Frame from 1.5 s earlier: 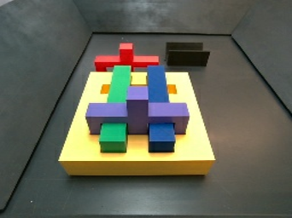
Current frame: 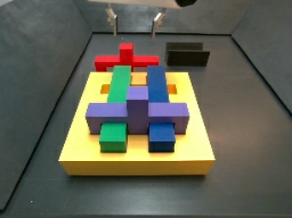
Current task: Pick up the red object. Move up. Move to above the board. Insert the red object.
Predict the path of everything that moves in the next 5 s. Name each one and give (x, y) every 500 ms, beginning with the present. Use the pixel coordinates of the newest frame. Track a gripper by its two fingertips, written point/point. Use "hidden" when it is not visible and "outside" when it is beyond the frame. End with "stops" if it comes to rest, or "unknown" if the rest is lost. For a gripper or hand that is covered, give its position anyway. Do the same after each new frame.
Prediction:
red three-pronged block: (126, 61) (126, 61) (126, 61) (126, 61) (126, 61) (123, 60) (125, 60) (125, 59) (124, 47) (121, 9) (127, 1)
robot gripper: (115, 35)/(153, 38) (108, 47)/(144, 49) (106, 52)/(142, 54) (105, 54)/(140, 56) (108, 54)/(139, 55) (116, 53)/(132, 55) (117, 53)/(133, 54) (117, 51)/(133, 53) (116, 38)/(132, 40) outside outside

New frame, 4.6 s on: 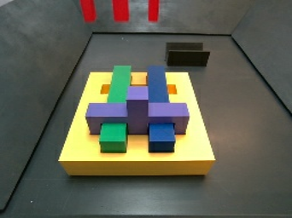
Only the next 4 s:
red three-pronged block: (120, 1) (129, 0) (137, 0) (138, 7) (138, 39) (138, 57) (138, 67) (138, 70) (139, 74)
robot gripper: outside outside outside outside (128, 30)/(151, 32) (127, 43)/(149, 45) (128, 55)/(150, 56) (129, 58)/(150, 59) (130, 63)/(151, 64)

